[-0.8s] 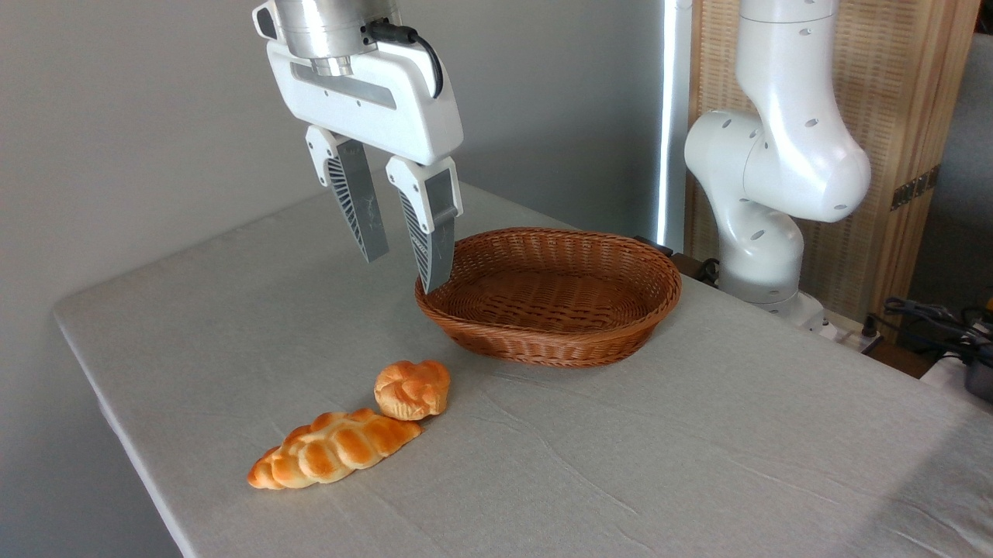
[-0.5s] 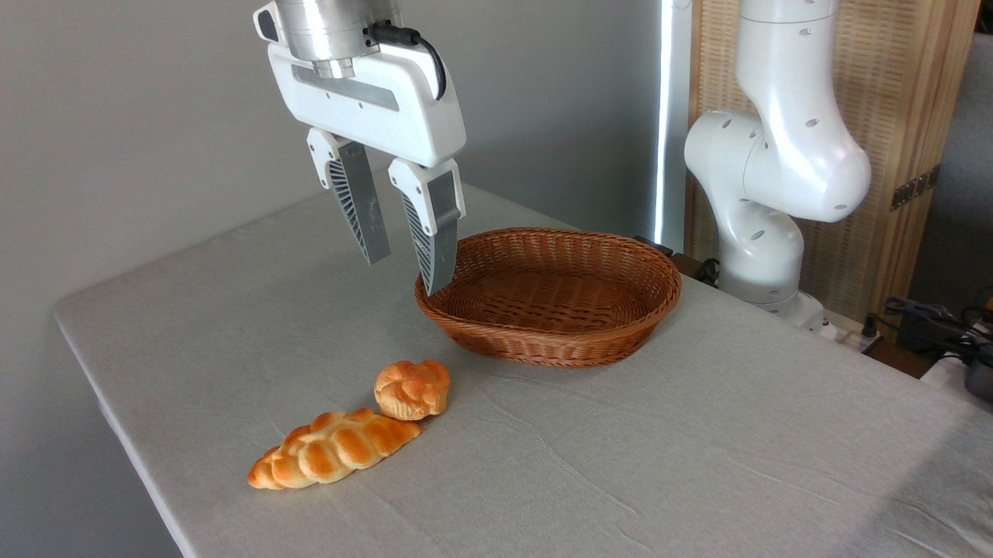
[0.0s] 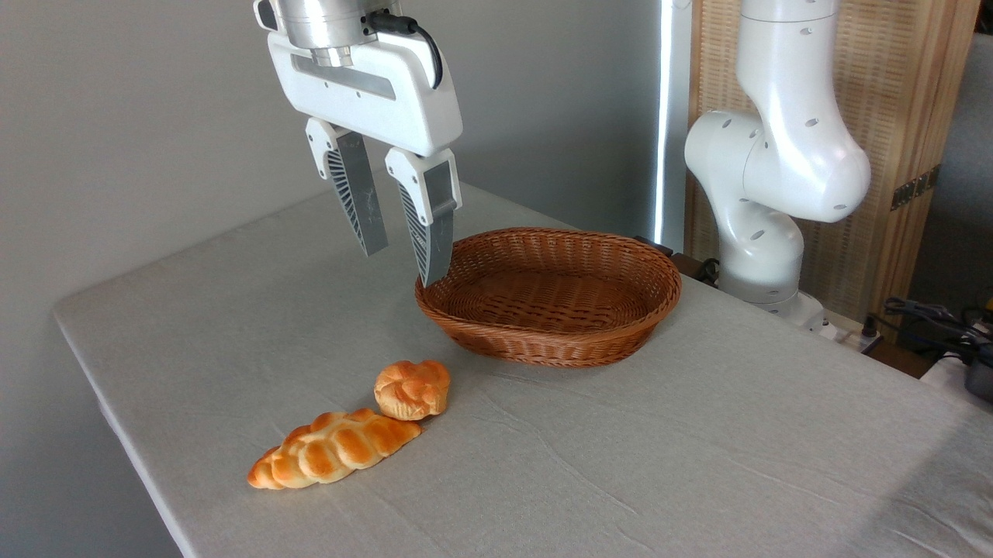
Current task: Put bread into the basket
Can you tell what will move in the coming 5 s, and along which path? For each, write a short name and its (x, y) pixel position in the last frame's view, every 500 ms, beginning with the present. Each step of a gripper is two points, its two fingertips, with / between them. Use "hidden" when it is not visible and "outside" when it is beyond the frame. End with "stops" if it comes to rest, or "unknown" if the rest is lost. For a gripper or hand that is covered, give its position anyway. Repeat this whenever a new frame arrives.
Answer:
white robot gripper with gray fingers: (372, 254)/(430, 285) (373, 255)/(431, 286) (372, 262)/(428, 294) (379, 269)/(433, 301) (397, 267)/(449, 298) (403, 280)/(453, 312) (406, 315)/(450, 350) (395, 357)/(437, 392) (396, 378)/(429, 406) (401, 381)/(428, 403) (409, 374)/(431, 390)

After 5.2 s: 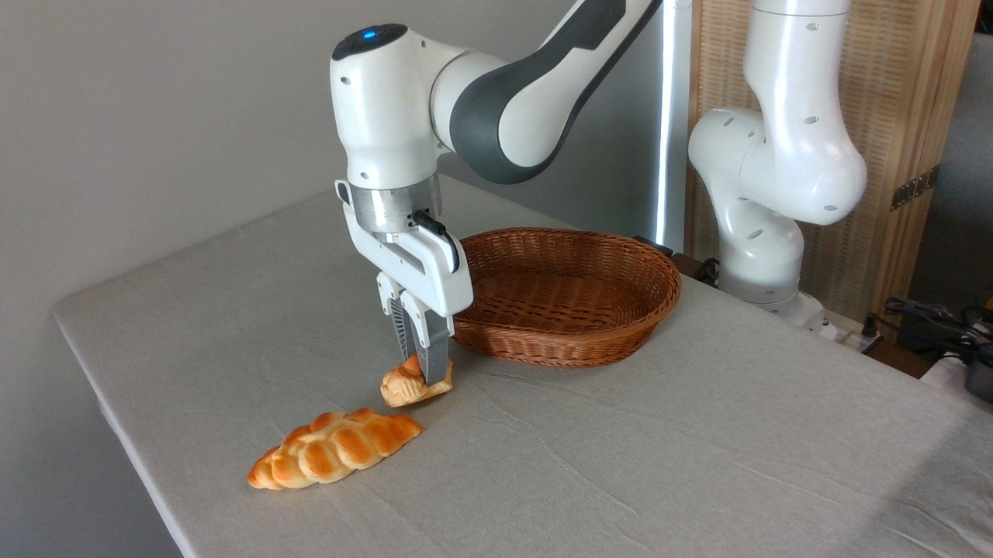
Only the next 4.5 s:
small round bread muffin: (416, 381) (431, 357) (440, 333) (447, 281) (480, 276) (497, 286) (503, 303) (506, 305) stops
white robot gripper with gray fingers: (414, 369)/(433, 383) (427, 343)/(447, 358) (436, 317)/(455, 332) (442, 265)/(464, 279) (479, 266)/(492, 279) (496, 267)/(505, 285) (490, 265)/(501, 292) (440, 258)/(463, 288) (391, 251)/(425, 283) (362, 246)/(402, 281)

